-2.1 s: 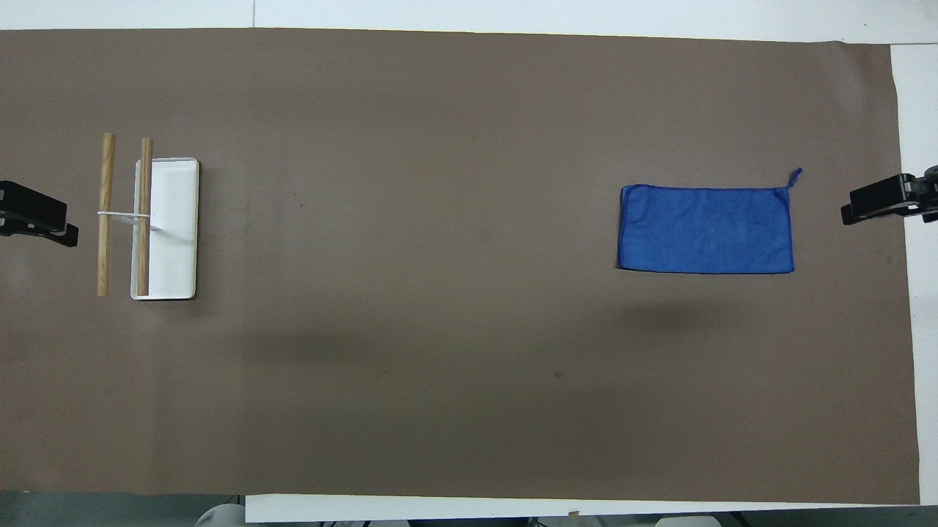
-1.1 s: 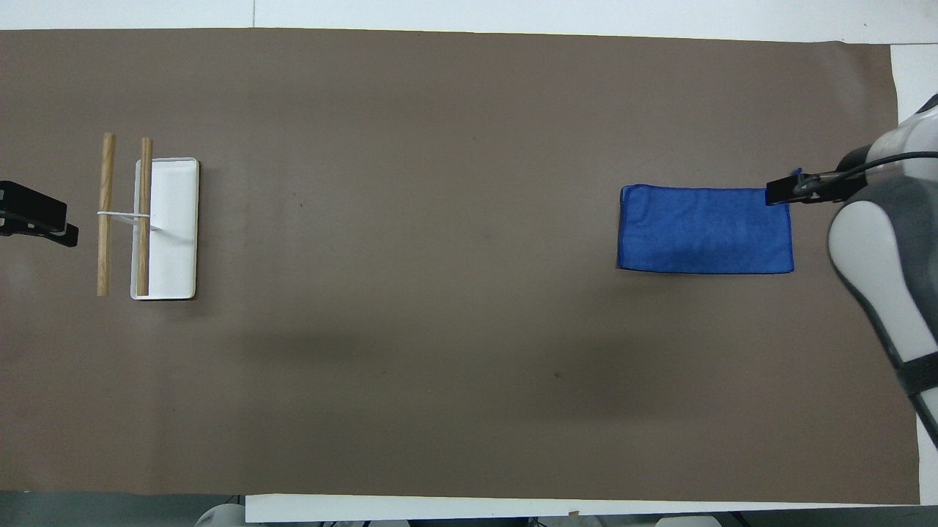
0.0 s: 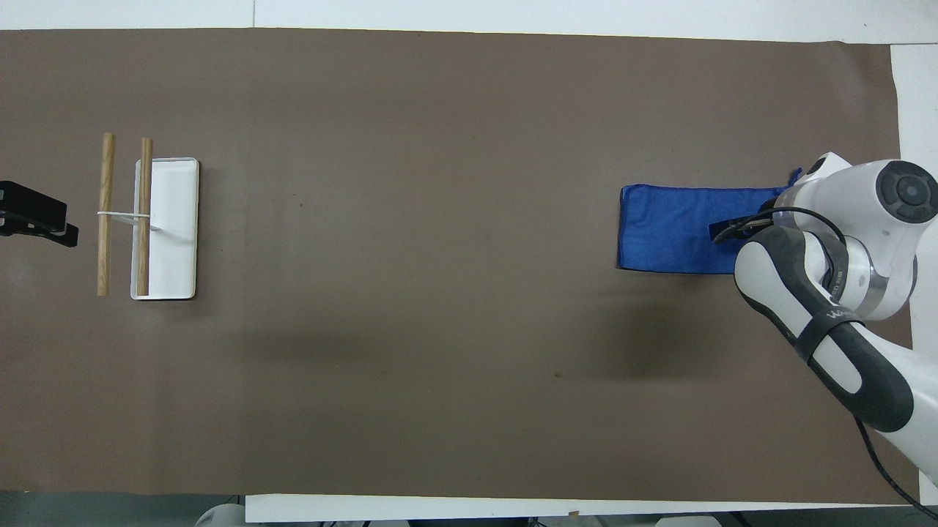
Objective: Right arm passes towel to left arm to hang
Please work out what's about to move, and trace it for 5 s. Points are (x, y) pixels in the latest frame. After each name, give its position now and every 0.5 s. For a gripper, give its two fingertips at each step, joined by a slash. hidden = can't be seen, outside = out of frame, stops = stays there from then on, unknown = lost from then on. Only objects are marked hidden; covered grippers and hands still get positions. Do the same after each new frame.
blue towel: (706, 228) (708, 230) (693, 231) (615, 239) (474, 252) (312, 251) (227, 250) (230, 255) (228, 253) (226, 250) (221, 249)
robot's left gripper: (66, 237)/outside (66, 237)/outside (66, 237)/outside (66, 238)/outside (90, 216)/(19, 260) (164, 194)/(145, 265) (178, 201)/(172, 274) (195, 209)/(189, 282) (216, 209)/(211, 283) (217, 216)/(216, 265) (214, 237)/(214, 238)
robot's right gripper: (759, 229)/(711, 235) (747, 231)/(718, 235) (729, 233)/(726, 233) (651, 221)/(647, 220) (485, 232)/(481, 229) (330, 231)/(327, 227) (252, 226)/(250, 221) stops

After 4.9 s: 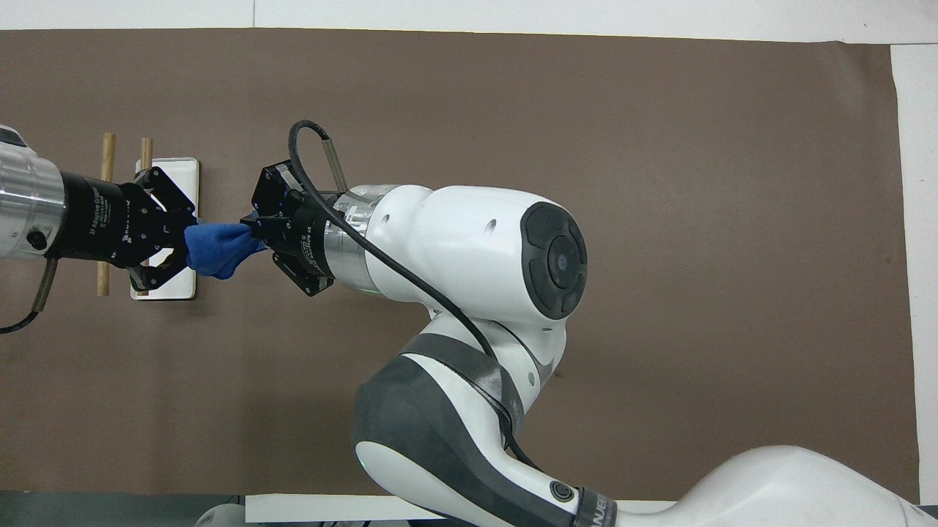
blue towel: (221, 249) (220, 249) (231, 239) (203, 194) (171, 186) (165, 190) (145, 188) (125, 181) (108, 178) (96, 183) (91, 193)
robot's left gripper: (218, 239)/(218, 241) (209, 235)/(209, 237) (200, 217)/(200, 219) (142, 187)/(142, 188) (129, 169)/(129, 170) (121, 164)/(121, 166) (91, 160)/(91, 162) (64, 141)/(64, 142) (33, 147)/(33, 148) (16, 153)/(15, 154) (2, 155)/(1, 157)
robot's right gripper: (252, 226)/(250, 221) (251, 229)/(249, 222) (284, 257)/(252, 203) (513, 231)/(450, 211) (771, 190)/(702, 184) (887, 202)/(807, 194) (892, 201)/(811, 195) (891, 204)/(811, 198) stops

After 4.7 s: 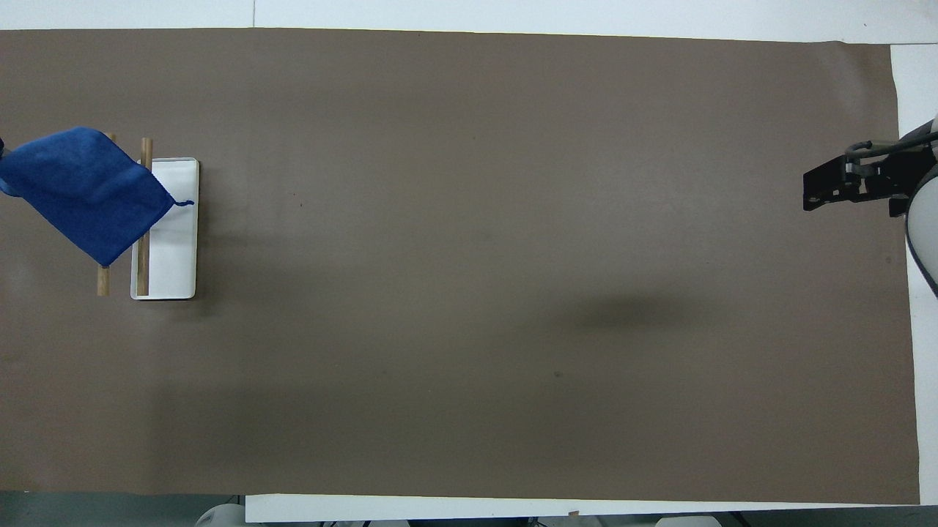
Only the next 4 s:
blue towel: (88, 190) (95, 195) (106, 202) (121, 209) (140, 211) stops
robot's left gripper: (2, 154)/(1, 155) (9, 160)/(9, 161) (26, 174)/(26, 176) (40, 200)/(40, 202) (11, 196)/(4, 244) outside outside (50, 216)/outside (82, 233)/(5, 242)

